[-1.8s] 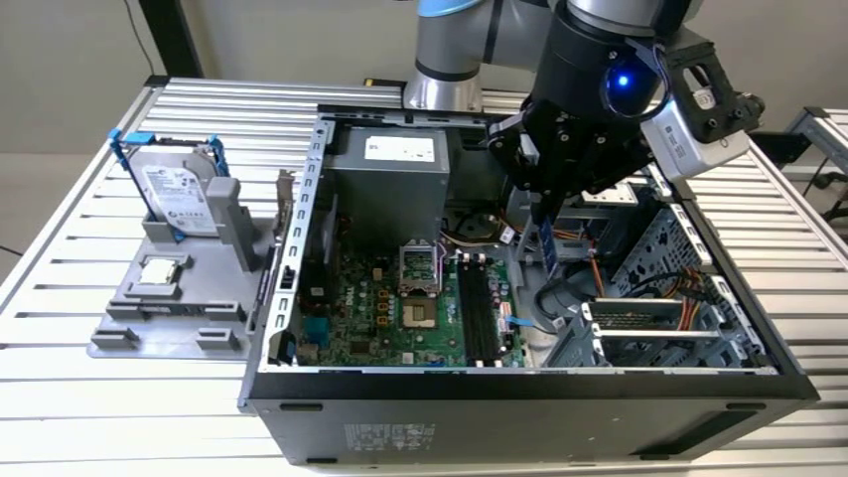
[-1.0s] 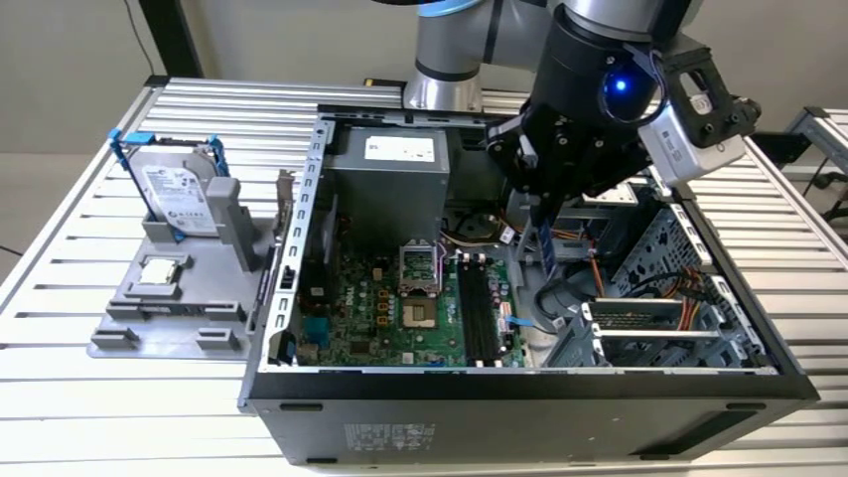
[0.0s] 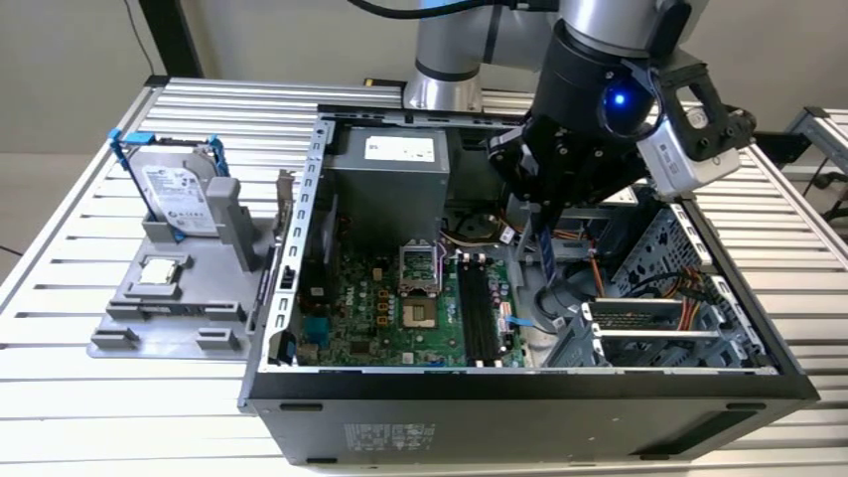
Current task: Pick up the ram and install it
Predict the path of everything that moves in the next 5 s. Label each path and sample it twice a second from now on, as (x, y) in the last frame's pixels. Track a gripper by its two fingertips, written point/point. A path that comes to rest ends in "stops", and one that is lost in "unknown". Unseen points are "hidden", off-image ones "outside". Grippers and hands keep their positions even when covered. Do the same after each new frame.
blue RAM stick: (541, 238) (540, 242) (539, 246) (538, 250) (538, 252) (537, 253) (537, 254) (536, 256) (535, 258) stops
gripper: (542, 225)/(542, 225) (541, 229)/(541, 229) (540, 233)/(540, 233) (538, 236)/(538, 236) (537, 238)/(537, 238) (537, 240)/(537, 240) (537, 240)/(537, 240) (536, 241)/(536, 241) (535, 243)/(535, 243) stops

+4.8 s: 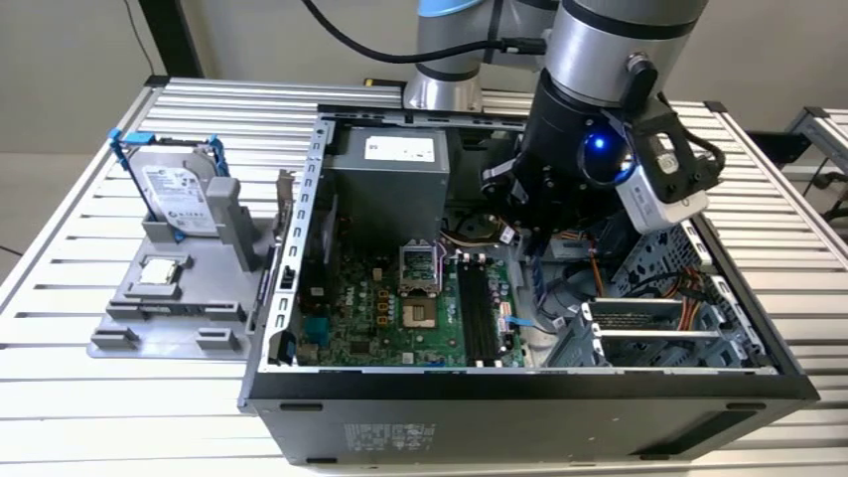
blue RAM stick: (534, 264) (532, 266) (530, 269) (527, 272) (525, 273) (521, 274) (516, 275) (514, 278) (512, 282) (510, 287) (508, 291)
gripper: (533, 248)/(533, 248) (532, 251)/(532, 251) (529, 254)/(529, 254) (526, 257)/(526, 257) (524, 260)/(524, 260) (521, 259)/(521, 259) (518, 259)/(518, 259) (515, 263)/(515, 263) (513, 268)/(513, 268) (512, 272)/(512, 272) (510, 276)/(510, 276)

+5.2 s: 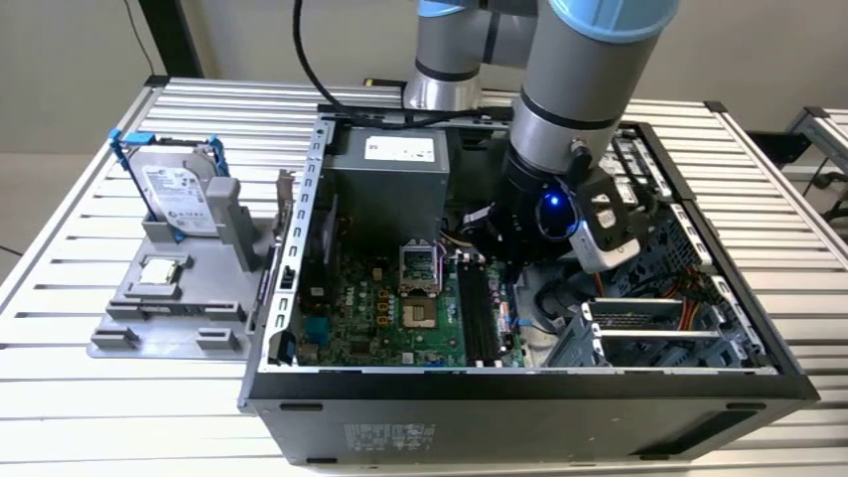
blue RAM stick: (507, 293) (506, 294) (504, 296) (502, 298) (501, 300) (501, 302) (500, 303) (499, 305) stops
gripper: (509, 278)/(509, 278) (507, 281)/(507, 281) (505, 282)/(505, 282) (503, 285)/(503, 285) (501, 288)/(501, 288) (499, 290)/(499, 290) (499, 293)/(499, 293) (499, 294)/(499, 294) stops

